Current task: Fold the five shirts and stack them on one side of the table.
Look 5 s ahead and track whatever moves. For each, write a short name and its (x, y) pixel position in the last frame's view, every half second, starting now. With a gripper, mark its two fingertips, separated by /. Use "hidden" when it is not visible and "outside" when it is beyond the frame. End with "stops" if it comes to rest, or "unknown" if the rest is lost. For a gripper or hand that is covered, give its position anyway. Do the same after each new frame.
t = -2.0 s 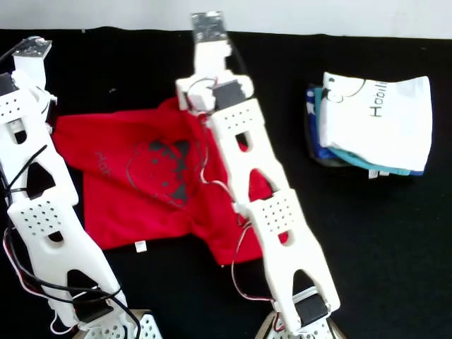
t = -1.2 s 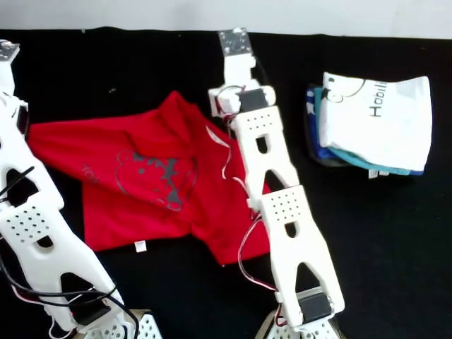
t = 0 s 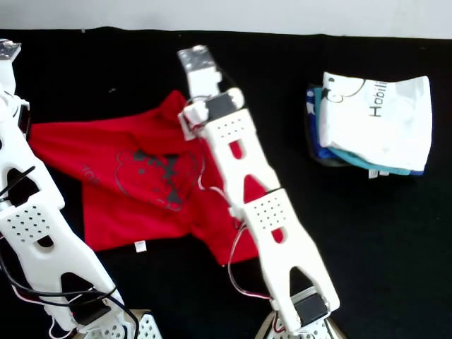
red t-shirt: (174, 179) (174, 179) (174, 179) (174, 179) (174, 179) (174, 179) (167, 165) (161, 151) (154, 137) (183, 167) (212, 198)
left gripper: (26, 137)/(29, 136) (28, 137)/(30, 136) (28, 137)/(31, 136) (31, 137)/(34, 135) (32, 136)/(35, 135) (32, 136)/(35, 135) (23, 115)/(26, 113) (14, 93)/(17, 92) (4, 72)/(8, 71) (11, 113)/(16, 112) (18, 154)/(24, 153)
right gripper: (199, 143)/(218, 135) (199, 142)/(217, 134) (158, 162)/(174, 151) (175, 157)/(191, 147) (184, 155)/(197, 147) (183, 157)/(188, 154) (204, 112)/(209, 109) (225, 66)/(230, 64) (246, 21)/(251, 19) (311, 54)/(321, 48) (376, 86)/(390, 76)

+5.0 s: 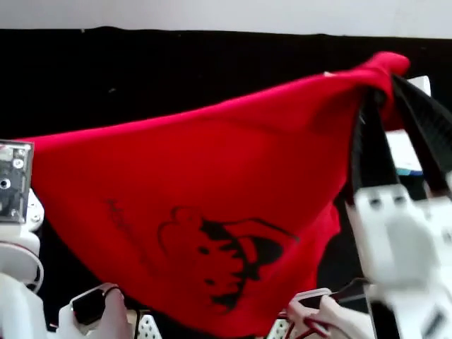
red t-shirt: (212, 198) (188, 171) (173, 153) (177, 161) (184, 178) (195, 189) (200, 195) (200, 196) (200, 196) (198, 187) (195, 181)
left gripper: (18, 154)/(24, 153) (37, 120)/(41, 119) (47, 94)/(51, 93) (56, 108)/(59, 107) (68, 149)/(72, 148) (77, 200)/(80, 199) (84, 226)/(87, 226) (75, 222)/(86, 220) (72, 205)/(91, 201) (71, 184)/(87, 181) (60, 168)/(72, 164)
right gripper: (376, 86)/(390, 76) (295, 60)/(302, 55) (246, 42)/(251, 41) (250, 72)/(254, 71) (260, 120)/(264, 119) (278, 161)/(283, 161) (287, 198)/(292, 197) (287, 211)/(299, 209) (267, 188)/(286, 183) (255, 159)/(272, 154) (262, 133)/(277, 130)

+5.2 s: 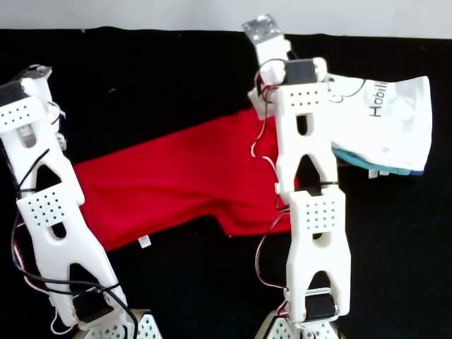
red t-shirt: (194, 180) (194, 180) (194, 180) (194, 180) (194, 180) (193, 180) (187, 177) (180, 175) (175, 173) stops
left gripper: (55, 164)/(66, 160) (69, 189)/(85, 185) (69, 223)/(85, 220) (45, 189)/(61, 185) (55, 187)/(74, 183) (71, 209)/(90, 206) (66, 199)/(85, 196) (68, 185)/(87, 181) (69, 183)/(90, 180) (69, 197)/(91, 195) (70, 197)/(92, 195)
right gripper: (266, 124)/(281, 121) (275, 117)/(292, 114) (281, 153)/(298, 150) (264, 190)/(281, 185) (258, 196)/(274, 191) (260, 196)/(277, 190) (250, 204)/(265, 197) (233, 216)/(247, 206) (221, 226)/(236, 214) (218, 232)/(233, 220) (222, 238)/(228, 234)

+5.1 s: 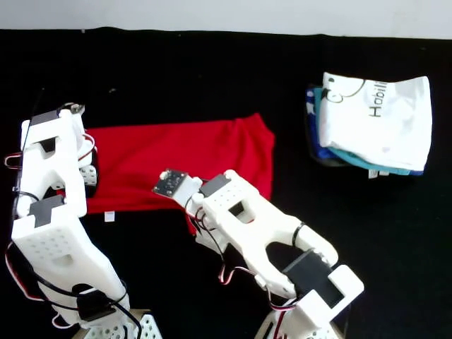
red t-shirt: (174, 174) (174, 171) (165, 163) (162, 161) (162, 162) (162, 162) (162, 162) (141, 163) (121, 164) (145, 160) (164, 156)
left gripper: (70, 197)/(92, 195) (70, 197)/(92, 195) (70, 197)/(92, 195) (68, 196)/(89, 194) (59, 190)/(81, 182) (58, 180)/(77, 169) (75, 175)/(81, 172) (62, 162)/(67, 160) (49, 149)/(54, 148) (125, 143)/(130, 142) (171, 131)/(184, 131)
right gripper: (223, 239)/(227, 237) (230, 206)/(234, 203) (227, 159)/(233, 156) (243, 134)/(255, 130) (255, 123)/(269, 119) (262, 133)/(278, 130) (274, 167)/(291, 163) (273, 192)/(288, 189) (272, 218)/(285, 215) (271, 240)/(281, 237) (273, 246)/(281, 243)

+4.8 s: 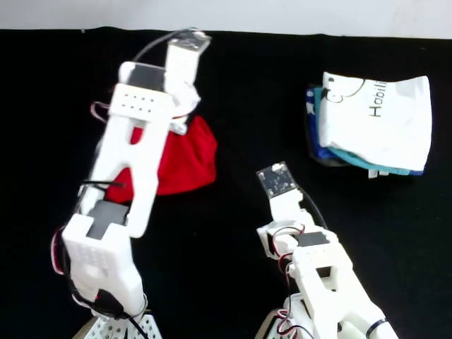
red t-shirt: (161, 157) (167, 155) (167, 155) (168, 156) (168, 157) (168, 157) (168, 157) (168, 157) (168, 157) (166, 157) (172, 156)
left gripper: (172, 140)/(177, 140) (168, 119)/(196, 117) (138, 158)/(155, 160) (177, 158)/(192, 162) (183, 154)/(198, 158) (168, 148)/(184, 151) (118, 171)/(131, 171) (102, 196)/(112, 195) (99, 201)/(107, 200) (71, 201)/(77, 199) (62, 202)/(67, 200)
right gripper: (273, 246)/(281, 243) (273, 246)/(281, 243) (273, 246)/(281, 243) (273, 246)/(281, 243) (273, 246)/(281, 243) (273, 246)/(281, 243) (272, 224)/(285, 221) (244, 174)/(265, 171) (208, 151)/(229, 147) (196, 153)/(204, 152) (204, 151)/(208, 149)

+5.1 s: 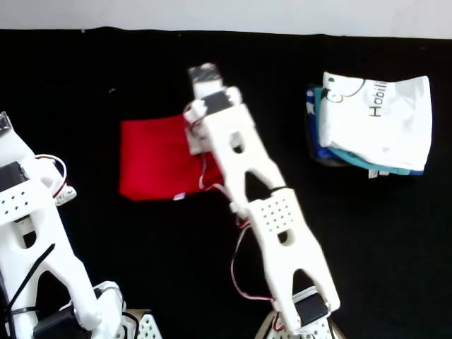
red t-shirt: (173, 156) (274, 103) (313, 118) (337, 119) (351, 112) (365, 105) (371, 103) stops
left gripper: (61, 203)/(66, 201) (61, 203)/(66, 201) (61, 203)/(66, 201) (61, 203)/(66, 201) (61, 203)/(66, 201) (61, 203)/(66, 201) (61, 203)/(66, 201) (61, 203)/(66, 201) (61, 203)/(66, 201) (61, 204)/(67, 202) (63, 214)/(70, 212)
right gripper: (206, 150)/(210, 148) (288, 78)/(292, 77) (339, 105)/(343, 106) (369, 115)/(373, 116) (386, 113)/(390, 114) (403, 110)/(407, 112) (411, 109)/(416, 111) (413, 108)/(419, 110) (416, 108)/(422, 110) (410, 102)/(426, 106) (383, 98)/(404, 102)

